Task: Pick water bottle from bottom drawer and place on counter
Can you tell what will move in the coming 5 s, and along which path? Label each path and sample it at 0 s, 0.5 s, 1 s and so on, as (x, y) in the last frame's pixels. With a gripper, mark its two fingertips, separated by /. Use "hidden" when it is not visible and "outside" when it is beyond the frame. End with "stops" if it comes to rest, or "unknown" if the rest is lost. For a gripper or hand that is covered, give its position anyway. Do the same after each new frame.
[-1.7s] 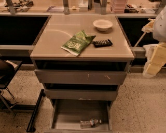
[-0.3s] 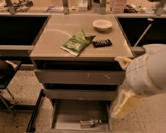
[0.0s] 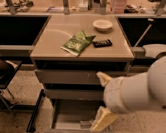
robot gripper: (98, 73)/(92, 130) (78, 101)/(79, 132) (71, 114)/(74, 132) (71, 119)/(74, 132) (71, 121)/(76, 132) (80, 129)/(84, 132) (84, 132)/(88, 132) (87, 132)/(88, 132) (87, 127)/(84, 132) (89, 119)/(81, 132) (92, 115)/(79, 132)

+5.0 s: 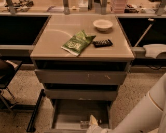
robot gripper: (92, 115)/(79, 132) (101, 107)/(84, 127) (109, 99)/(89, 121) (110, 100)/(89, 120) (117, 99)/(95, 112) (114, 99)/(93, 110) (111, 101)/(92, 111) (108, 103)/(91, 114) (108, 107)/(91, 118) (109, 113)/(91, 123) (109, 113)/(91, 124)

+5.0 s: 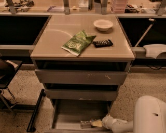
clear plastic water bottle: (90, 124) (90, 124) (90, 124) (90, 124) (90, 124) (90, 124) (90, 124) (89, 122) (88, 120) (88, 119) (84, 112)
robot gripper: (109, 113)/(91, 124) (105, 112)/(88, 125) (103, 111)/(88, 125) (104, 114)/(88, 126) (103, 114)/(88, 125) (102, 114)/(87, 126) (100, 115)/(87, 127) (97, 117)/(88, 124) (95, 118)/(89, 122) (94, 118)/(88, 122) (90, 111)/(84, 116)

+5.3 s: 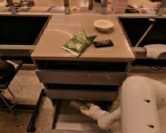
clear plastic water bottle: (79, 106) (77, 102) (77, 102) (80, 102) (86, 100) (93, 98) (104, 91) (114, 73) (118, 54) (116, 50) (111, 37)
robot gripper: (87, 104)/(81, 110) (84, 98)/(78, 105) (84, 99)/(77, 105) (87, 99)/(80, 106) (94, 99)/(86, 105) (101, 98)/(93, 104) (112, 90)/(103, 97) (123, 72)/(112, 79) (128, 54)/(114, 62) (125, 50)/(112, 57) (119, 36)/(108, 44)

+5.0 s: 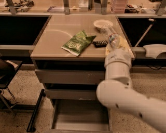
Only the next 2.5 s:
clear plastic water bottle: (111, 37) (104, 30) (102, 26) (103, 25) (108, 28) (112, 32)
robot gripper: (119, 36)/(108, 44) (110, 28)/(102, 36) (108, 24)/(100, 31) (109, 22)/(99, 30) (115, 18)/(95, 34) (120, 16)/(91, 39)

